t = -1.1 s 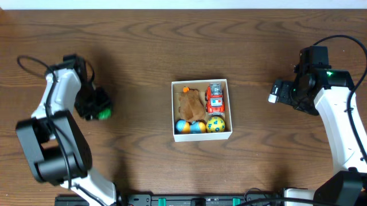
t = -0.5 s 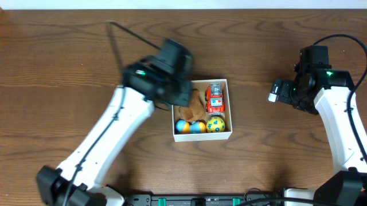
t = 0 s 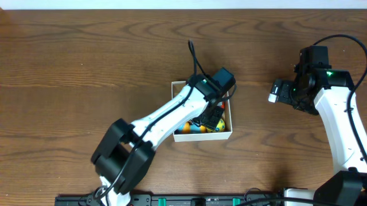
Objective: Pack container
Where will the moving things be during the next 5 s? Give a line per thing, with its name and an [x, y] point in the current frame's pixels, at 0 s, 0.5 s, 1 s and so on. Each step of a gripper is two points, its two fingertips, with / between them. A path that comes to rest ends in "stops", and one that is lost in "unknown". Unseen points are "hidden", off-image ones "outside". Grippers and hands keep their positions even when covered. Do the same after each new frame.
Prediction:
robot's left gripper: [199, 120]/[211, 125] [192, 107]/[212, 116] [112, 65]/[146, 63] [85, 69]/[119, 62] [85, 124]/[118, 116] [82, 137]/[114, 127] stops
robot's right gripper: [272, 97]/[302, 106] [272, 95]/[302, 103] [243, 71]/[272, 69] [255, 64]/[287, 66] [277, 107]/[311, 113] [282, 124]/[315, 131] [279, 138]/[311, 145] [273, 141]/[305, 143] [265, 112]/[298, 110] [260, 117]/[292, 113] [260, 117]/[292, 113]

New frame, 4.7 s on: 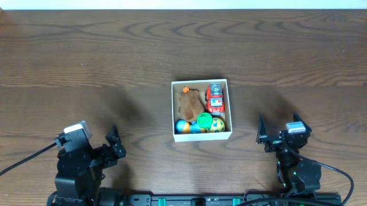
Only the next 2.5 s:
robot's left gripper: [82, 137]/[114, 128] [82, 138]/[114, 129] [84, 142]/[113, 131] [88, 120]/[119, 114] stops

